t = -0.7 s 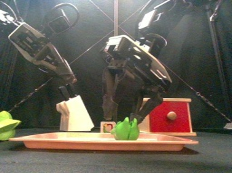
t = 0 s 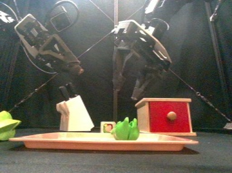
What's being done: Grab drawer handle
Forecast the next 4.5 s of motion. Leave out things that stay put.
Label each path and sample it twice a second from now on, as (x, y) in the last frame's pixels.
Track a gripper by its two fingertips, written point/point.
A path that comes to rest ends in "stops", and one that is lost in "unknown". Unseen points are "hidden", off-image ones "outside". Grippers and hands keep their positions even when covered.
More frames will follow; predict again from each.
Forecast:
left gripper: (83, 70)/(80, 74) (109, 73)/(103, 85) (136, 78)/(126, 95) (162, 87)/(147, 103) (171, 93)/(158, 112) (174, 96)/(161, 115) (176, 100)/(165, 118) (177, 103)/(167, 121) (176, 108)/(169, 120) (174, 112)/(170, 120)
right gripper: (117, 91)/(133, 100) (135, 88)/(144, 92) (152, 86)/(154, 87) (160, 90)/(162, 91) (164, 95)/(166, 96) (165, 96)/(167, 96) (167, 96)/(169, 97) stops

